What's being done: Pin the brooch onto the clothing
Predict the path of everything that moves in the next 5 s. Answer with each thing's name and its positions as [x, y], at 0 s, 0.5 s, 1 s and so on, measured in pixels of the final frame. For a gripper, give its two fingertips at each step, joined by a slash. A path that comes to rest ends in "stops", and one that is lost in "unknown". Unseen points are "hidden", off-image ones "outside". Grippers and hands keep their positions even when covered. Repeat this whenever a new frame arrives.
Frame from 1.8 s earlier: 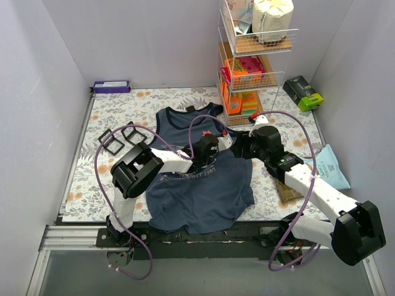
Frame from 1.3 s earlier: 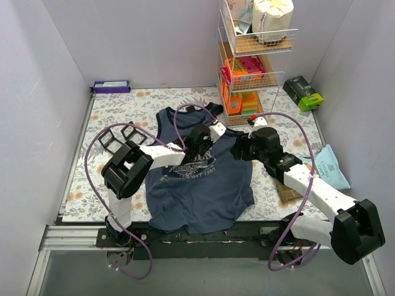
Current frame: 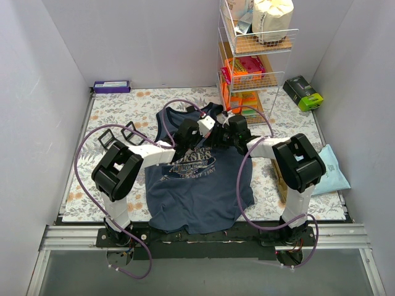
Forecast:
robot's left gripper: [195, 137]/[195, 137] [194, 136]/[194, 136] [194, 136]/[194, 136] [194, 136]/[194, 136] [198, 141]/[198, 141] [200, 144]/[200, 144] [201, 145]/[201, 145] [206, 146]/[206, 146] [207, 147]/[207, 147] [206, 145]/[206, 145] [201, 141]/[201, 141]

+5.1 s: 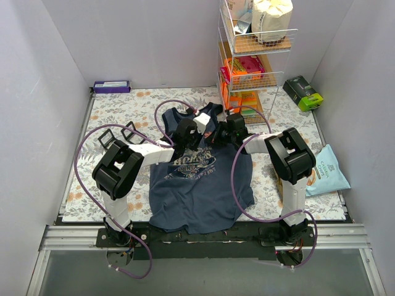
robot's left gripper: [199, 140]/[199, 140] [200, 140]/[200, 140] [201, 142]/[201, 142] [204, 146]/[204, 146] [202, 144]/[202, 144] [202, 143]/[202, 143] [203, 144]/[203, 144] [202, 144]/[202, 144] [201, 141]/[201, 141] stops
robot's right gripper: [205, 139]/[205, 139] [204, 136]/[204, 136] [203, 138]/[203, 138] [202, 139]/[202, 139] [202, 138]/[202, 138] [201, 137]/[201, 137] [201, 138]/[201, 138] [201, 137]/[201, 137] [204, 125]/[213, 128] [210, 145]/[219, 145] [202, 150]/[208, 150]

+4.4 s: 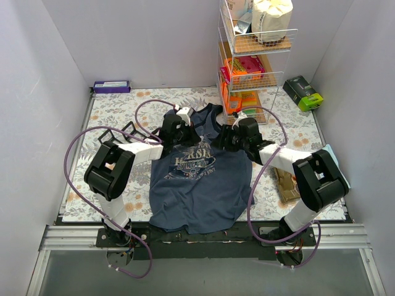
robot's right gripper: [211, 143]/[220, 144] [202, 149]/[209, 149] [202, 150]/[202, 150] [201, 150]/[201, 150] [205, 151]/[212, 150] [213, 151]/[219, 148] [210, 146]/[214, 143] [209, 146]/[212, 143] [209, 145]/[211, 143] stops

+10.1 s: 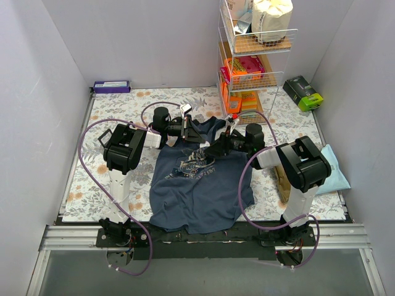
small round brooch: [205, 145] [204, 144] [204, 145] [204, 145] [204, 146] [204, 148] [204, 153] stops
robot's left gripper: [206, 142]/[206, 142] [206, 142]/[206, 142] [204, 144]/[204, 144] [204, 142]/[204, 142] [205, 144]/[205, 144] [202, 142]/[206, 143] [199, 145]/[201, 147] [203, 158]/[205, 158] [204, 159]/[204, 159] stops
robot's right gripper: [203, 149]/[209, 144] [203, 147]/[207, 143] [208, 144]/[211, 141] [207, 147]/[210, 145] [206, 147]/[207, 146] [206, 148]/[206, 148] [206, 153]/[206, 153] [206, 154]/[206, 154] [206, 154]/[206, 154] stops

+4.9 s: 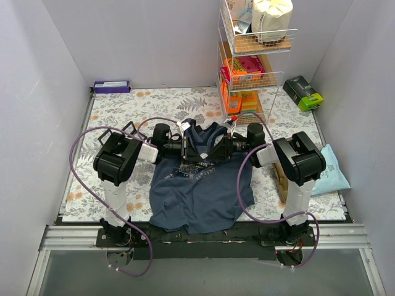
small round brooch: [204, 155] [204, 155] [204, 155] [204, 155] [205, 156] [205, 156] [206, 158] [207, 158] [209, 156] [211, 153] [212, 152]
robot's left gripper: [203, 161]/[203, 161] [204, 160]/[204, 160] [204, 160]/[204, 160] [204, 160]/[204, 160] [205, 162]/[205, 162] [205, 162]/[205, 162] [206, 163]/[206, 163] [209, 167]/[209, 167] [209, 162]/[209, 162] [211, 157]/[211, 157] [211, 158]/[211, 158]
robot's right gripper: [206, 156]/[208, 152] [206, 159]/[209, 155] [205, 158]/[207, 155] [204, 157]/[206, 155] [204, 157]/[205, 156] [204, 158]/[204, 157] [205, 159]/[205, 159] [208, 163]/[208, 163] [209, 158]/[210, 157] [213, 153]/[215, 151] [214, 152]/[217, 149]

